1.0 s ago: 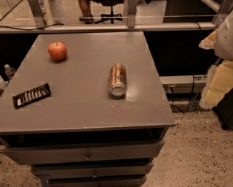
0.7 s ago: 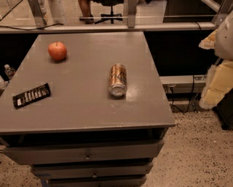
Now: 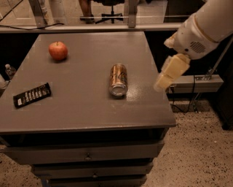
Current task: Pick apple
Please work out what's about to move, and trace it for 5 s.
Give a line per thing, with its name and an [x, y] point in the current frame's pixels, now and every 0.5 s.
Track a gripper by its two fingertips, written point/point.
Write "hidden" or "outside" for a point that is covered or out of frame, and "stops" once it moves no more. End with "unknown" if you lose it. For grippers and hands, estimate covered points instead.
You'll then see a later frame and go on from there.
red apple: [58, 51] [58, 51] [58, 51] [58, 51] [58, 51] [58, 51] [58, 51] [58, 51] [58, 51] [57, 50] [55, 46]
robot gripper: [157, 88]/[166, 43] [132, 75]/[146, 35] [108, 61]/[126, 26] [88, 53]/[110, 22] [78, 57]/[100, 27] [66, 59]/[88, 31] [54, 59]/[75, 33] [48, 60]/[67, 35] [49, 62]/[66, 39] [47, 59]/[62, 39] [45, 54]/[58, 36]

